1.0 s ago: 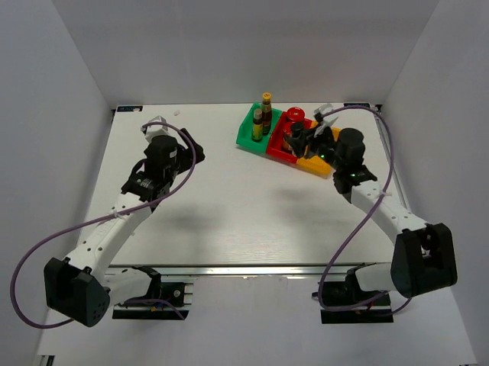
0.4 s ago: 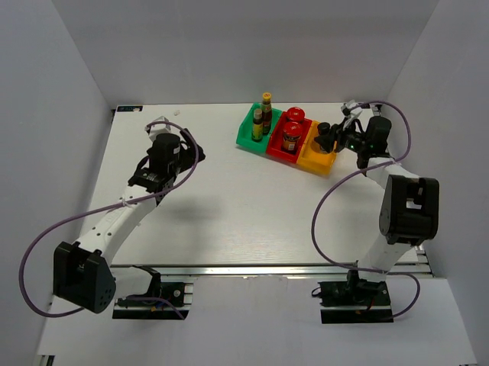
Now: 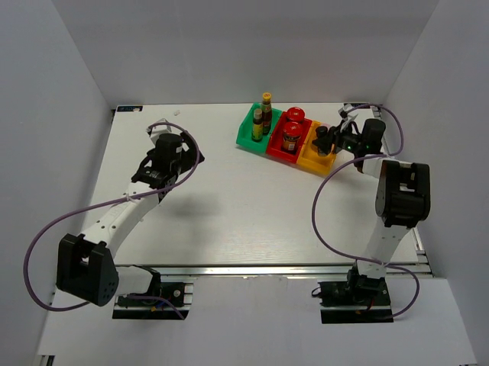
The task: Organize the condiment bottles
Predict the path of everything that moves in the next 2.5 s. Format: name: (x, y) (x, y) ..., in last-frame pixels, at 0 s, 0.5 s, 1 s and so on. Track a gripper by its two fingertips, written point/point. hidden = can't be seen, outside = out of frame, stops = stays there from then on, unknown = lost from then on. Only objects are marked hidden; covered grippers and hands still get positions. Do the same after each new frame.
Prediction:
robot's left gripper: (177, 163)/(198, 152) (176, 164)/(198, 153) (176, 164)/(198, 153) (174, 165)/(196, 154) (173, 165)/(195, 154) (165, 163)/(188, 151)
robot's right gripper: (313, 141)/(320, 136) (311, 145)/(318, 141) (313, 145)/(319, 140) (313, 147)/(320, 141) (312, 146)/(324, 135) (326, 118)/(344, 110)

